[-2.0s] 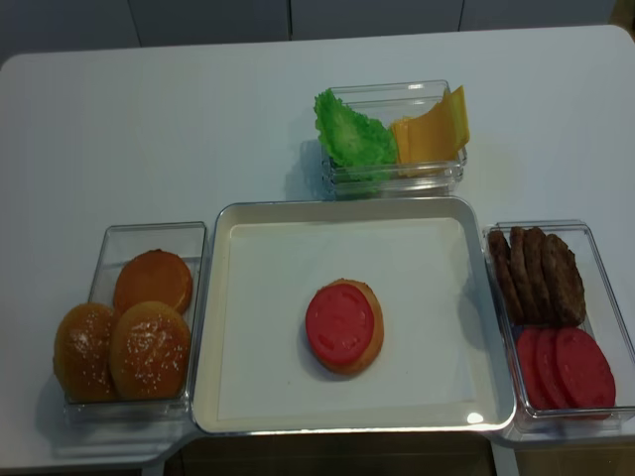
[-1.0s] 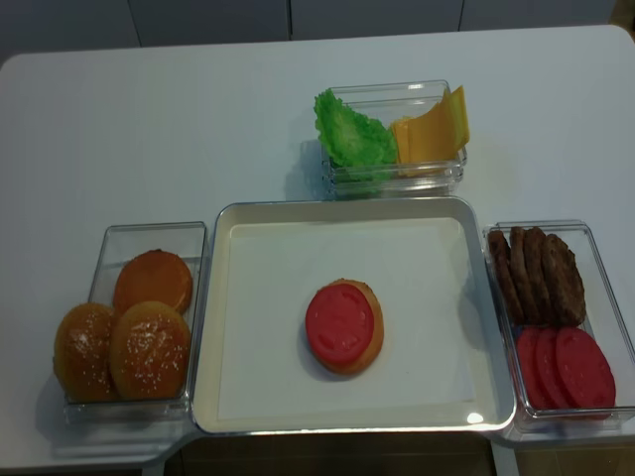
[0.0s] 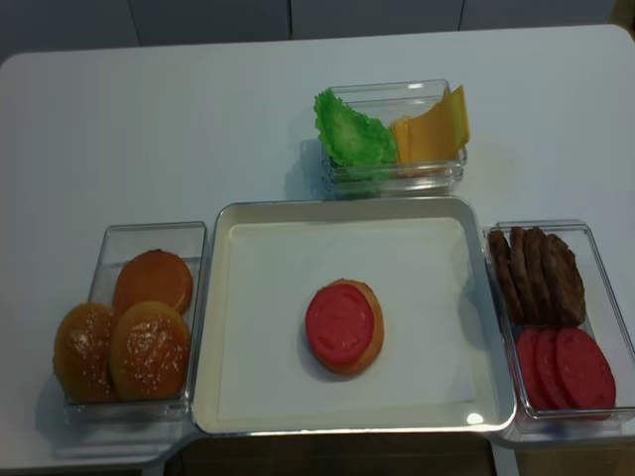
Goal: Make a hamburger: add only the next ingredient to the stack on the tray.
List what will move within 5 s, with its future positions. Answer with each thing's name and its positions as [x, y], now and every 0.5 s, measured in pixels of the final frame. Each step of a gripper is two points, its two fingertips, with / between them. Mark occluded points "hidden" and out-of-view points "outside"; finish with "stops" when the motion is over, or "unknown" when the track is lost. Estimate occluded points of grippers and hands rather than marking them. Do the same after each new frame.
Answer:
black robot gripper: outside outside outside [515, 279]/[562, 271] [485, 293]/[527, 280] [482, 293]/[519, 279] [488, 285]/[515, 275] [488, 280]/[514, 272] [489, 279]/[514, 271] [494, 276]/[513, 270] [497, 273]/[514, 268]

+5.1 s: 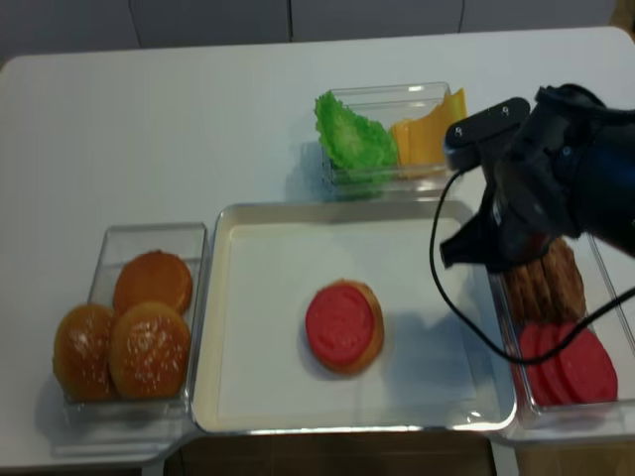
brown burger patty: [510, 274] [517, 267] [525, 261] [533, 255] [509, 239] [473, 244] [390, 271] [360, 276] [358, 281] stops
black robot gripper: [497, 273]/[515, 267] [508, 261]/[527, 257] [518, 249]/[539, 247] [528, 236]/[551, 236] [511, 218]/[539, 219] [474, 228]/[503, 231] [382, 270]/[406, 269] [348, 280]/[368, 273] [346, 285]/[366, 276] stops

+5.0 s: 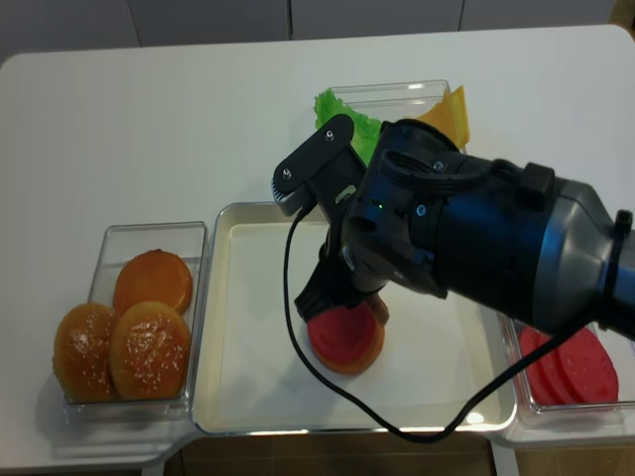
brown burger patty: [357, 285] [353, 295] [349, 305] [340, 327] stops
black robot gripper: [344, 290]/[365, 278] [338, 313]/[369, 289] [331, 336]/[372, 299] [329, 343]/[377, 303] [349, 308]/[403, 270] [445, 242]/[499, 225] [535, 209]/[594, 202] outside outside outside outside

